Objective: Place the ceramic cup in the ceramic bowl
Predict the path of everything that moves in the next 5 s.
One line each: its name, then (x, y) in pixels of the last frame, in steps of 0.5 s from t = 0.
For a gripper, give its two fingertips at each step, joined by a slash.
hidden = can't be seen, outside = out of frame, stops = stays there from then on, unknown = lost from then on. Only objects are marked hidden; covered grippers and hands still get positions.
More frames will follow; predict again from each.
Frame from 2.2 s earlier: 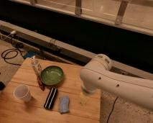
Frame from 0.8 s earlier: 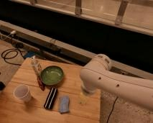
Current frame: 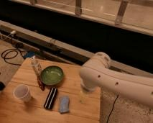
robot's right gripper: (81, 101)/(89, 83) (70, 91)/(77, 73) (54, 89)/(58, 70) (53, 89)/(58, 70) (48, 89)/(52, 70) (25, 89)/(26, 69) (16, 92)/(17, 71) (24, 95)/(24, 74) (19, 94)/(19, 75) (10, 92)/(9, 74) (10, 92)/(8, 75)

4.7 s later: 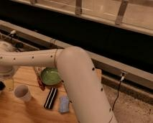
white cup: (22, 93) (22, 93) (22, 93) (23, 94) (21, 95) (18, 94) (22, 91) (30, 87) (33, 83) (36, 79) (41, 75)
robot's right gripper: (10, 92)/(8, 75) (10, 93)/(8, 76) (19, 98)/(20, 81) (20, 99)/(21, 85) (18, 94)/(19, 90) (17, 91)/(17, 90) (19, 87)/(19, 86) (33, 83)/(33, 82) (34, 83)/(34, 82) (35, 77)/(35, 76) (44, 69)/(44, 68)

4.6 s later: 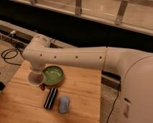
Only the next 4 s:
white cup: (37, 78) (43, 74) (49, 71) (50, 72) (52, 73) (52, 74) (52, 74) (52, 75) (53, 73)
robot's right gripper: (37, 74)/(37, 73) (46, 68)/(47, 67) (48, 67)/(48, 66) (49, 69)/(49, 68) (51, 70)/(51, 69) (52, 72)/(52, 71) (51, 75)/(52, 69) (51, 78)/(53, 65) (51, 78)/(53, 65)

